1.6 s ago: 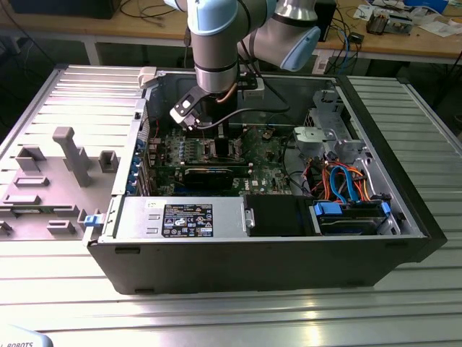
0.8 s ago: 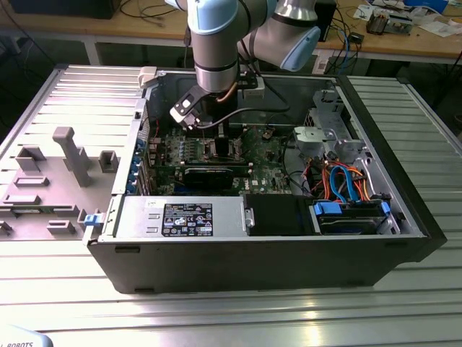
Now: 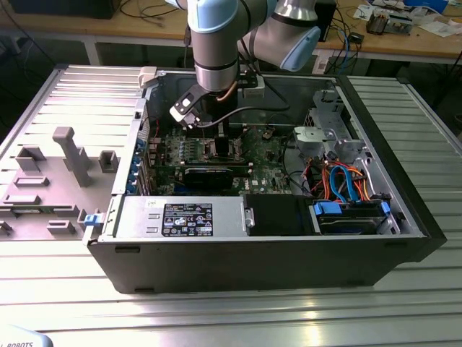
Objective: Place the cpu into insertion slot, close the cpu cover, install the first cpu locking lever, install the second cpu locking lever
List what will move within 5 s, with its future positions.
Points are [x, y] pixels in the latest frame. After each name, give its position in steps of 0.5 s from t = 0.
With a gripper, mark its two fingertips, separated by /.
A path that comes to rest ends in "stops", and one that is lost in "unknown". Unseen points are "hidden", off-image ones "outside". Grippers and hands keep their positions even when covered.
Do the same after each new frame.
gripper: [223, 157]/[222, 142] [223, 157]/[222, 142] [223, 158]/[222, 141] [223, 154]/[222, 136] [223, 149]/[223, 137] [223, 145]/[223, 141] [223, 143]/[223, 143] stops

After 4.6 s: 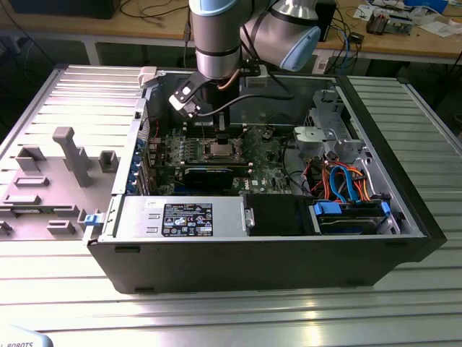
gripper: [223, 143]/[223, 142] [221, 140]/[221, 139] [221, 135]/[221, 135] [221, 129]/[221, 128] [221, 125]/[221, 124] [221, 122]/[221, 121] [221, 121]/[221, 120] stops

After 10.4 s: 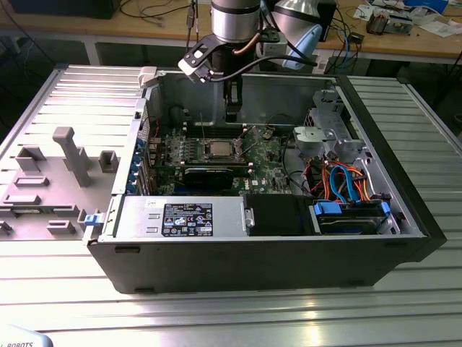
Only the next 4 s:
gripper: [231, 121]/[231, 120] [232, 121]/[232, 120] [233, 121]/[233, 120] [235, 121]/[235, 120] [236, 121]/[236, 120] [237, 121]/[237, 120] [238, 121]/[238, 120] stops

